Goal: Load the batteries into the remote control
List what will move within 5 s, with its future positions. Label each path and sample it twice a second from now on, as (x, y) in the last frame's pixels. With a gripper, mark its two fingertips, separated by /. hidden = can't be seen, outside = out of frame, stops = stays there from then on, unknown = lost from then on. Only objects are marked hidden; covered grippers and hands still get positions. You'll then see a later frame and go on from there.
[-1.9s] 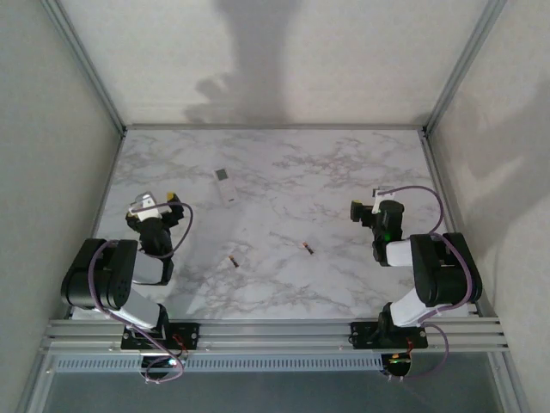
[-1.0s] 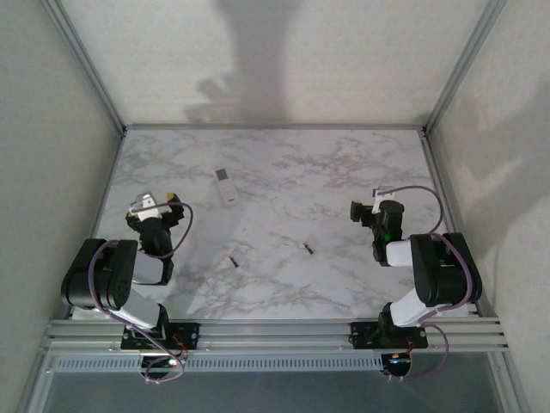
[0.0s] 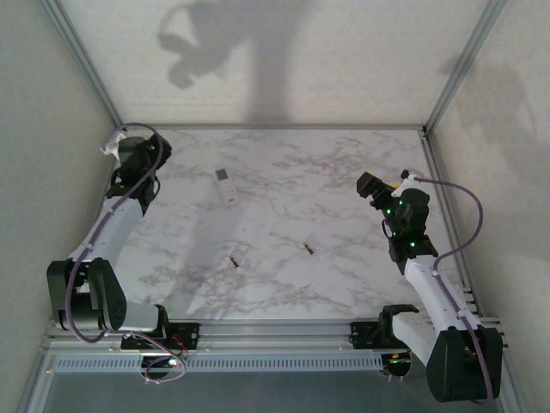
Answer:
white remote control: (226, 187) (226, 187) (226, 187) (226, 187) (226, 187) (230, 187) (236, 183) (233, 174) (229, 166) stops
robot's left gripper: (134, 163)/(156, 141) (182, 150)/(207, 134) (210, 176)/(233, 167) (214, 181)/(234, 175) (216, 182)/(232, 177) (220, 184)/(233, 179) (230, 169)/(241, 163) (230, 160)/(237, 156) (227, 154)/(231, 148) (224, 156)/(227, 148) (223, 155)/(225, 146)
robot's right gripper: (366, 174)/(389, 185) (319, 192)/(344, 196) (311, 201)/(339, 202) (311, 201)/(340, 202) (310, 201)/(339, 202) (306, 203)/(334, 204) (282, 204)/(305, 205) (246, 187)/(255, 195) (236, 182)/(240, 191) (235, 181)/(236, 186) (225, 180)/(225, 186)

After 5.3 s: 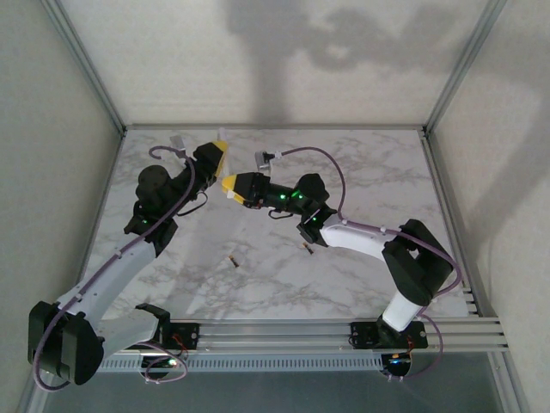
white remote control: (226, 163) (226, 163) (249, 187) hidden hidden (262, 234) (263, 234) (268, 229) stops
robot's left gripper: (223, 154)/(224, 145) (219, 156)/(222, 140) (194, 167)/(209, 148) (184, 179)/(202, 160) (182, 184)/(200, 165) (182, 188)/(202, 171) (184, 191)/(205, 174) (186, 192)/(207, 176) (195, 201)/(218, 186) (219, 216)/(232, 211) (234, 225)/(241, 222)
robot's right gripper: (224, 182)/(223, 188) (223, 182)/(224, 187) (242, 203)/(254, 204) (267, 239)/(284, 236) (260, 249)/(279, 242) (256, 248)/(280, 239) (260, 251)/(283, 241) (279, 241)/(302, 232) (282, 224)/(304, 219) (282, 218)/(299, 220) (284, 221)/(300, 223)

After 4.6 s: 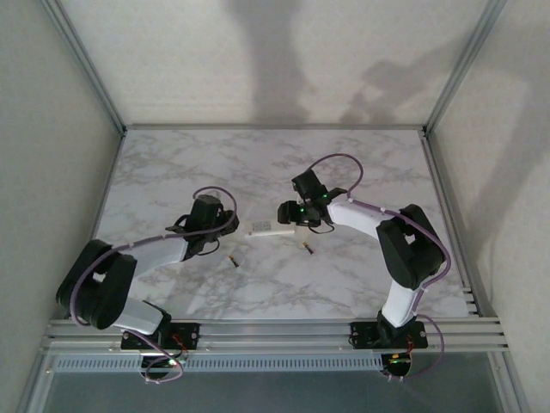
white battery cover: (288, 226) (288, 226) (288, 226) (289, 226) (290, 226) (292, 226) (295, 226) (298, 226) (301, 227) (309, 227) (314, 228)
robot's left gripper: (226, 220)/(234, 217) (235, 225)/(243, 223) (242, 226)/(249, 224) (245, 225)/(252, 223) (246, 225)/(253, 223) (245, 225)/(252, 223) (244, 224)/(252, 223) (243, 225)/(251, 223) (242, 226)/(251, 224) (241, 226)/(250, 224) (236, 219)/(251, 215)
robot's right gripper: (283, 218)/(300, 220) (283, 222)/(299, 224) (282, 224)/(297, 226) (282, 225)/(297, 226) (284, 225)/(294, 226) (288, 225)/(296, 225) (295, 224)/(304, 225) (296, 225)/(310, 228) (291, 225)/(308, 226) (304, 226)/(320, 227) (298, 224)/(314, 225)

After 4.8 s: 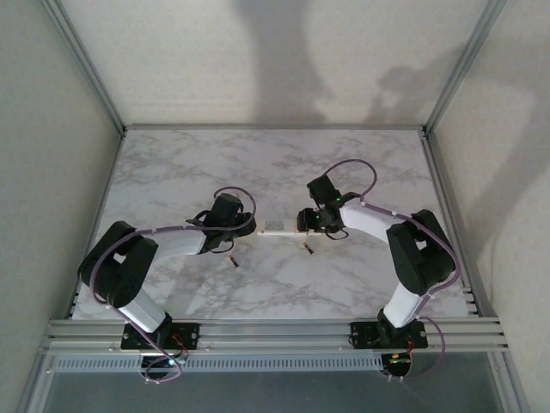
white remote control: (282, 227) (278, 227) (275, 227) (262, 229) stops
robot's left gripper: (240, 224)/(251, 221) (230, 212)/(249, 208) (217, 211)/(237, 205) (211, 214)/(236, 205) (206, 228)/(227, 216) (219, 249)/(233, 240) (224, 263)/(234, 256) (224, 262)/(233, 258) (225, 262)/(229, 260) (238, 244)/(240, 244) (255, 221)/(258, 221)
robot's right gripper: (303, 226)/(320, 226) (286, 227)/(302, 227) (279, 228)/(295, 228) (262, 231)/(279, 229) (279, 221)/(303, 219) (287, 217)/(314, 216) (288, 215)/(314, 215) (288, 216)/(314, 216) (288, 215)/(314, 216) (288, 217)/(314, 218) (288, 229)/(303, 232)

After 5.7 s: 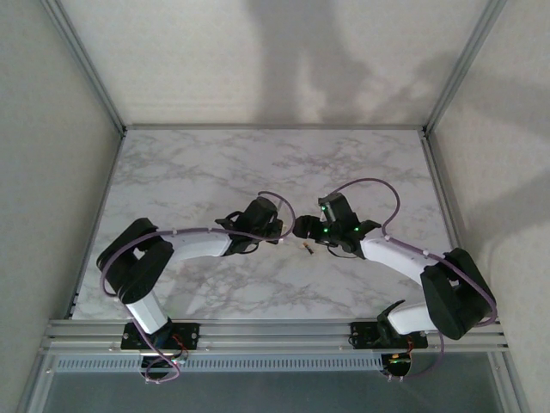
robot's left gripper: (276, 223)/(279, 224) (282, 223)/(285, 224) (281, 225)/(284, 226) (282, 225)/(285, 226) (282, 225)/(285, 227) (281, 226)/(284, 228) (279, 225)/(285, 228) (273, 224)/(283, 228) (258, 233)/(268, 233) (256, 242)/(265, 237) (252, 234)/(258, 230)
robot's right gripper: (296, 228)/(315, 233) (299, 225)/(323, 232) (304, 225)/(329, 233) (305, 226)/(329, 234) (304, 228)/(329, 236) (304, 227)/(328, 235) (304, 229)/(329, 237) (303, 229)/(327, 236) (293, 218)/(308, 220) (281, 217)/(296, 218) (272, 218)/(287, 217)

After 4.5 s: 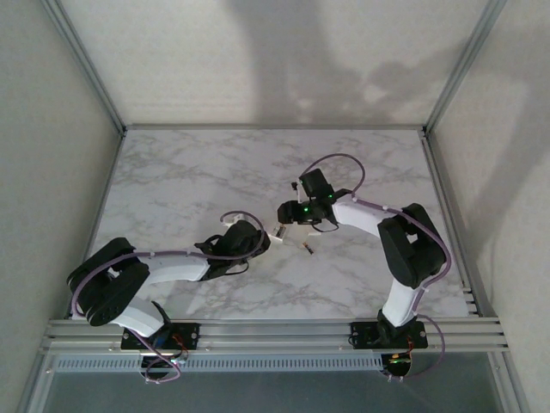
robot's left gripper: (255, 241)/(265, 237) (252, 234)/(258, 230) (252, 240)/(258, 237) (247, 237)/(254, 232) stops
robot's right gripper: (281, 218)/(296, 218) (272, 218)/(287, 217) (272, 221)/(284, 217) (271, 222)/(287, 218) (272, 222)/(287, 218) (272, 223)/(285, 220) (271, 222)/(282, 218) (272, 224)/(282, 220) (273, 226)/(283, 222) (270, 231)/(280, 228) (268, 234)/(278, 230)

